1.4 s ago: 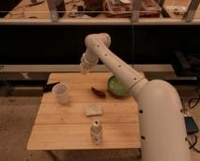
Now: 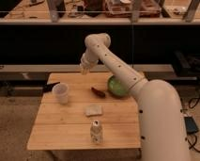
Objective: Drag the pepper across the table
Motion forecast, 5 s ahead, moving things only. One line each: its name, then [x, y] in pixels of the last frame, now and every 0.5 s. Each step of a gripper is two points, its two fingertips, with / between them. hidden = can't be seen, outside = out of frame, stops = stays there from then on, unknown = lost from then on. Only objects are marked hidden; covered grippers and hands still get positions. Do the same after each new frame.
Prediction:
robot's right gripper: [86, 73]/[81, 74] [86, 73]/[81, 74] [88, 77]/[85, 78] [91, 80]/[86, 81] [91, 85]/[87, 87] [94, 87]/[90, 89] [93, 87]/[92, 88] [99, 85]/[90, 89] [102, 84]/[88, 91] [102, 84]/[89, 92] [103, 87]/[89, 94]

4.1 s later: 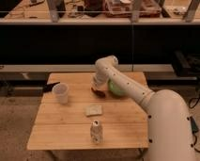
dark red pepper: [99, 93] [99, 93] [99, 93] [98, 93] [99, 95] [99, 99] [100, 102] [102, 105] [105, 108] [108, 110] [112, 112]
robot's right gripper: [102, 84]/[88, 91] [102, 84]/[89, 92] [102, 87]/[90, 94] [100, 90]/[92, 94] [102, 91]/[93, 95] [103, 95]/[94, 99] [104, 100]/[95, 103] [107, 102]/[98, 105] [111, 106]/[102, 109] [114, 108]/[105, 111] [119, 112]/[109, 114]

